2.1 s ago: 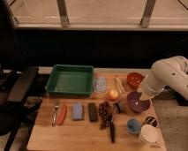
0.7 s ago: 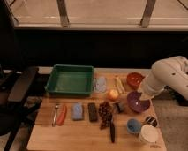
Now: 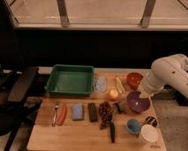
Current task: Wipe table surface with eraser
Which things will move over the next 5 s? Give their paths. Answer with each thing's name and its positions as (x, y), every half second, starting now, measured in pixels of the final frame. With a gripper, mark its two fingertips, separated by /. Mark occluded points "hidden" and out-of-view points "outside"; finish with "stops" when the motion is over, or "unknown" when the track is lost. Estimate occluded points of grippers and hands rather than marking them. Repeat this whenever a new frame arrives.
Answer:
robot's right gripper: (141, 101)/(138, 89) (126, 99)/(125, 87) (114, 104)/(115, 92) (113, 106)/(113, 94) (97, 116)/(98, 104) (89, 119)/(90, 111) (86, 118)/(86, 112) (85, 118)/(87, 110) (85, 118)/(87, 108) (85, 120)/(90, 103) (84, 119)/(90, 102)

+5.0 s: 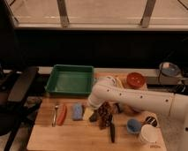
black rectangular eraser: (93, 112) (93, 112) (93, 112) (94, 110) (95, 108) stops
robot's right gripper: (84, 119)/(90, 102) (85, 119)/(92, 103) (87, 119)/(95, 104) (88, 117)/(94, 107) (92, 112)/(92, 110) stops

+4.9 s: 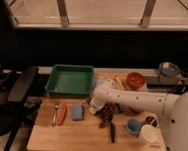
black rectangular eraser: (95, 107) (95, 108) (93, 111) (91, 115) (95, 115) (99, 113) (89, 113) (90, 115) (96, 111) (90, 112) (92, 115)
blue sponge: (78, 112) (78, 112) (77, 113) (76, 114) (76, 114) (75, 114) (74, 115) (73, 116) stops
small black and grey brush: (119, 108) (119, 108) (119, 108) (119, 108) (121, 108) (124, 109) stops
robot's right gripper: (91, 112)/(92, 111) (92, 111)/(92, 111) (91, 109)/(91, 108) (89, 115)/(90, 114) (94, 122)/(94, 121) (99, 115)/(100, 114) (88, 115)/(89, 114) (90, 121)/(90, 119) (98, 117)/(98, 116) (89, 114)/(89, 113) (89, 120)/(90, 119)

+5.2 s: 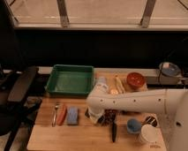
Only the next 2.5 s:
black rectangular eraser: (95, 117) (92, 112) (89, 111) (94, 116) (92, 110) (88, 108)
robot's right gripper: (94, 120)/(94, 119) (93, 112)/(94, 111) (88, 113)/(88, 112) (95, 121)/(95, 120) (92, 112)/(93, 111) (88, 111)/(88, 110)

